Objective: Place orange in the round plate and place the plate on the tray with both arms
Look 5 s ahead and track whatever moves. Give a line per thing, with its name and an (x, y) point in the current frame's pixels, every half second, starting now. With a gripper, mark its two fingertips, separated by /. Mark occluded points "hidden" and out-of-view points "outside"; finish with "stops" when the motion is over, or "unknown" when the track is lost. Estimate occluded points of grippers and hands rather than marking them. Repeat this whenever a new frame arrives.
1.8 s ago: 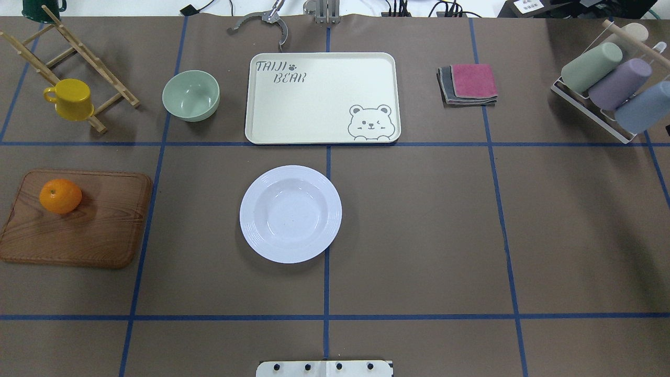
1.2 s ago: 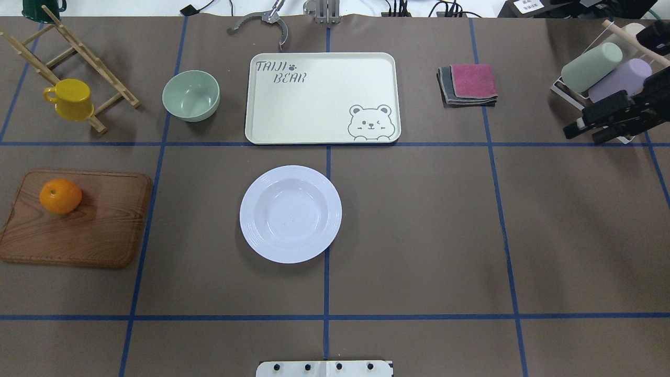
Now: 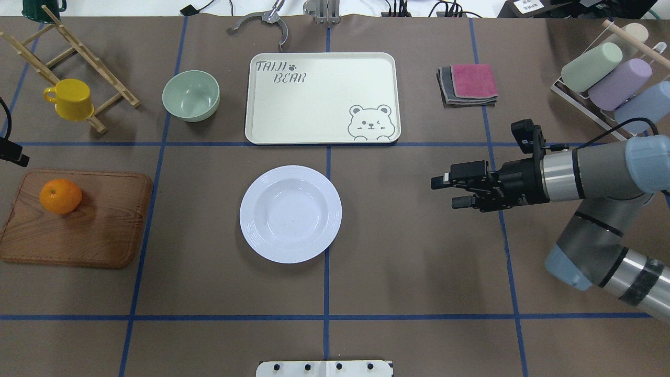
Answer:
orange: (61, 196) (61, 196) (61, 196) (58, 197) (60, 198) (96, 184) (156, 169) (236, 201) (265, 229) (273, 231) (278, 229)
robot's left gripper: outside/(22, 162) (15, 173)/(55, 175) (28, 182)/(68, 183) (36, 187)/(74, 188) (43, 190)/(79, 190) (64, 180)/(93, 179) (141, 163)/(171, 156) (220, 195)/(251, 188) (249, 225)/(282, 218) (255, 225)/(289, 218) (256, 225)/(290, 219)
robot's right gripper: (431, 184)/(451, 202) (389, 199)/(409, 217) (364, 200)/(385, 218) (361, 199)/(382, 218) (360, 199)/(382, 218) (355, 198)/(377, 217) (334, 195)/(356, 212) (327, 192)/(350, 208) (317, 196)/(340, 210) (315, 203)/(338, 216) (310, 191)/(333, 205)

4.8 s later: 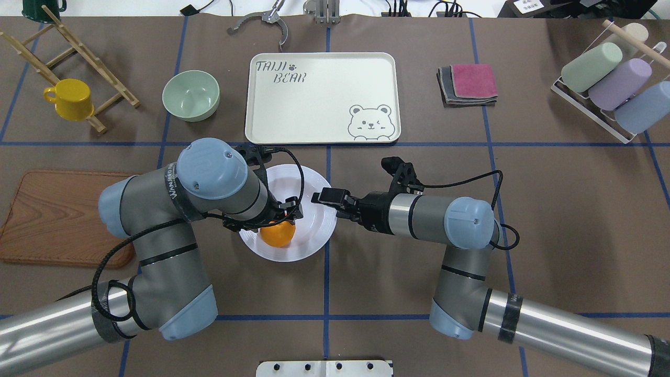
orange: (277, 229) (278, 228) (279, 227) (274, 225) (261, 220) (253, 187) (263, 119) (300, 73) (318, 76) (320, 85) (322, 88)
white round plate: (286, 213) (286, 213) (286, 213) (282, 212) (271, 209) (268, 184) (277, 126) (306, 88) (323, 88) (329, 93) (329, 97)
robot's left gripper: (256, 225)/(290, 218) (255, 225)/(289, 218) (249, 209)/(285, 202) (235, 188)/(272, 181) (215, 168)/(253, 162) (167, 140)/(205, 138) (125, 120)/(164, 122) (95, 109)/(133, 116) (89, 109)/(128, 116) stops
robot's right gripper: (311, 197)/(334, 211) (315, 189)/(338, 203) (317, 202)/(341, 215) (305, 204)/(328, 216) (305, 206)/(311, 209) (302, 183)/(304, 184) (302, 128)/(303, 130) (335, 98)/(335, 99) (348, 102)/(348, 104) (348, 109)/(350, 114) (342, 116)/(366, 138)

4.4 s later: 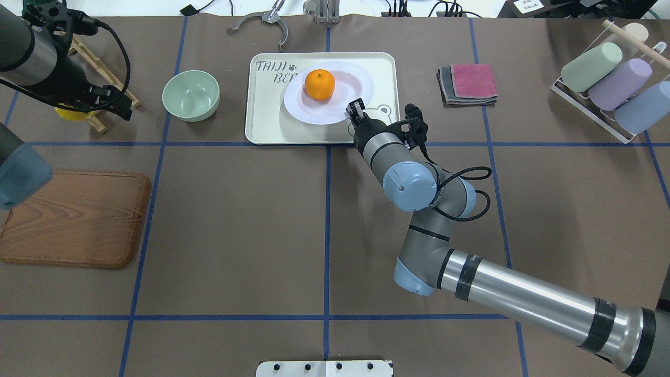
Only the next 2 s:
robot's left gripper: (88, 108)/(126, 115) (87, 107)/(125, 114) (79, 111)/(118, 120) (25, 115)/(65, 129) outside/(12, 140)
robot's right gripper: (349, 109)/(350, 111) (340, 110)/(357, 131) (379, 126)/(415, 136) (458, 102)/(497, 100) (552, 95)/(594, 90)

